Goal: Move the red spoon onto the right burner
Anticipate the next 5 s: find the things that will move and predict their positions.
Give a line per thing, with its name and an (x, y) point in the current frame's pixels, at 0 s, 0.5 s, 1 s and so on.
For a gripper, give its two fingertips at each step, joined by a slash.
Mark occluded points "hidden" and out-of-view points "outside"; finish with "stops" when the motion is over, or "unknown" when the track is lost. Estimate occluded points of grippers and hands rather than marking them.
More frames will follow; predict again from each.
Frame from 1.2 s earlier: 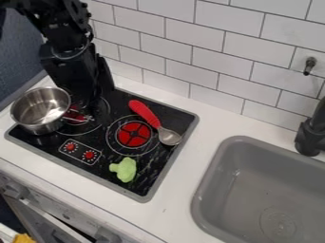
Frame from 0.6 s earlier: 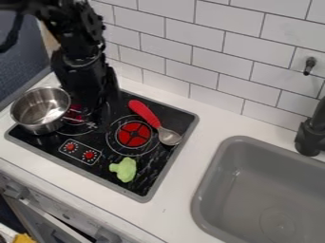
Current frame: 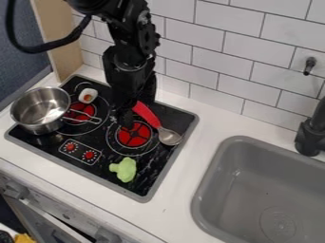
red-handled spoon: (155, 123) (155, 123) (156, 123) (158, 122) (162, 123) (164, 140) (158, 164) (150, 186) (147, 189) (152, 163) (156, 137)
green toy broccoli: (124, 169) (124, 169) (124, 169) (124, 169) (124, 169) (124, 169) hidden hidden hidden hidden (120, 122)
black robot gripper: (127, 127)/(148, 104) (139, 122)/(160, 103) (145, 123)/(159, 109) (151, 125)/(159, 115) (156, 127)/(162, 117) (155, 145)/(162, 133) (149, 170)/(157, 158) (142, 195)/(151, 180) (141, 198)/(149, 183) (145, 170)/(152, 157) (150, 142)/(155, 131)

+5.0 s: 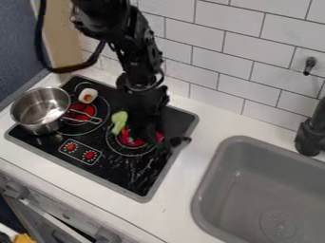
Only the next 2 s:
red-handled spoon: (156, 137) (155, 119) (149, 117) (153, 127) (158, 136)
green toy broccoli: (120, 122) (117, 108) (112, 104) stops
black robot gripper: (150, 142)/(155, 131) (149, 125)/(154, 114) (143, 123)/(149, 112) (146, 132)/(152, 121) (148, 144)/(162, 129)

